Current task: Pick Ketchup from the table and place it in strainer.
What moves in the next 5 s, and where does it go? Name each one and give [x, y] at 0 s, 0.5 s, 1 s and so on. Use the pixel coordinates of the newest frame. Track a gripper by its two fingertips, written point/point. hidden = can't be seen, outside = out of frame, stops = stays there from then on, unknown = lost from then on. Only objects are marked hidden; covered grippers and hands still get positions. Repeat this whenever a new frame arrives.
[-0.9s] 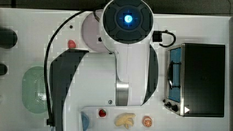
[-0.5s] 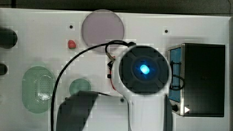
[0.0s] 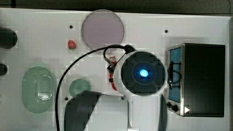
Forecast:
red ketchup bottle: [115, 73] [115, 73] [115, 73] [115, 73] [114, 73] [113, 72] [113, 71] [98, 74] [75, 79] [42, 87] [30, 91]
gripper: [135, 88]/[116, 73] [131, 90]/[112, 86] [126, 78]/[108, 80] [124, 79]/[109, 81] [124, 78]/[110, 80] [121, 75]/[111, 77] [122, 77]/[112, 79] [120, 66]/[106, 69] [83, 73]/[68, 76] [42, 89]/[27, 90] [32, 97]/[18, 98]

